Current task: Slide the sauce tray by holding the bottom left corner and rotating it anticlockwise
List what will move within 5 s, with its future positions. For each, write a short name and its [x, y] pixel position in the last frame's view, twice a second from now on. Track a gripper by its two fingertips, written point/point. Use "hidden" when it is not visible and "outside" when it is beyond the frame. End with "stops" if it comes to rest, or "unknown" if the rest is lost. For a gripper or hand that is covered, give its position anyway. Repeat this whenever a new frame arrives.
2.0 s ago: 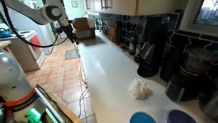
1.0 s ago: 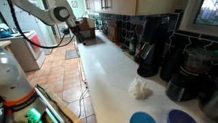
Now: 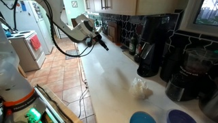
gripper: [108, 50]/[105, 47] [116, 52]/[112, 49] [118, 53]/[114, 50] [120, 52]/[116, 49] [124, 55]/[120, 52] [129, 53]/[125, 51] [130, 54]/[129, 53] [131, 55]/[131, 55] [132, 56]/[132, 56] [130, 56]/[130, 56] [129, 55]/[129, 55]

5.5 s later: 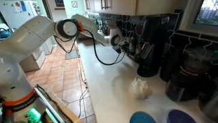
wooden sauce tray: [134, 56] [134, 56] [132, 57] [129, 58] [126, 58] [124, 59] [121, 60] [120, 60] [120, 61] stops
green glass bottle: [133, 45] [131, 45] [129, 46] [126, 46] [122, 47] [119, 48] [116, 49] [115, 49] [114, 50] [114, 51] [114, 52]
clear glass bottle: [138, 47] [137, 47] [135, 48] [133, 48] [130, 48] [127, 49] [125, 49] [124, 50] [124, 50] stops
dark bottle with red label: [138, 54] [138, 54] [137, 54] [135, 55] [133, 55] [131, 55] [130, 55] [129, 56] [130, 56] [130, 57] [131, 57]
gripper: [128, 55]/[128, 55] [127, 55]/[127, 55] [125, 56]/[125, 56] [122, 57]/[122, 57] [116, 57]/[116, 57] [111, 58]/[111, 58] [108, 59]/[108, 59] [107, 61]/[107, 60] [107, 62]/[107, 62] [108, 63]/[108, 63] [108, 65]/[108, 65]

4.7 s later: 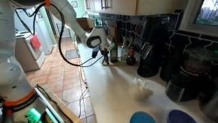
green glass bottle: [114, 51] [115, 53] [116, 54] stops
gripper: [108, 64]/[108, 64] [109, 66]/[109, 66] [111, 69]/[111, 69] [114, 71]/[114, 71] [114, 70]/[114, 70] [112, 70]/[112, 70] [110, 70]/[110, 69] [108, 70]/[108, 70] [108, 69]/[108, 69] [108, 69]/[108, 69] [107, 67]/[106, 67]

